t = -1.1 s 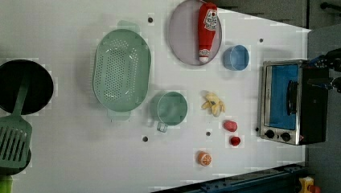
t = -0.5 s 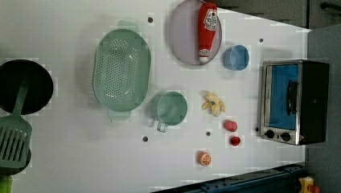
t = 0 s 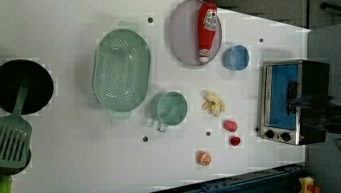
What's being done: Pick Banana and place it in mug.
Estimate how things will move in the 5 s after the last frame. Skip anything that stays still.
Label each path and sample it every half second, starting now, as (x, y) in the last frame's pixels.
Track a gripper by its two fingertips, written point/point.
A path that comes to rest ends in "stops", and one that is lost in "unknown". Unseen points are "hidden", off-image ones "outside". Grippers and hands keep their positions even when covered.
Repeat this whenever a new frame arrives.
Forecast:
yellow peeled toy banana: (214, 104) (214, 104) (213, 104) (212, 104) (218, 97) (257, 95) (278, 97) (234, 111) (202, 115) (186, 111) (181, 109)
black robot gripper: (289, 102)/(293, 106) (241, 106)/(243, 104) (226, 106)/(226, 105) (213, 109)/(210, 109) (217, 103)/(214, 104) (254, 102)/(251, 104) (271, 107)/(269, 110) (229, 120)/(226, 123) (200, 122)/(195, 126) (184, 117)/(179, 122) (218, 106)/(217, 117)

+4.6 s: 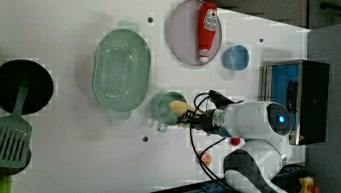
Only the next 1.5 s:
yellow peeled toy banana: (184, 110) (180, 109) (176, 107) (172, 105)
black robot gripper: (182, 117)/(177, 121) (223, 105)/(223, 116) (263, 93)/(268, 111) (304, 80)/(314, 106)

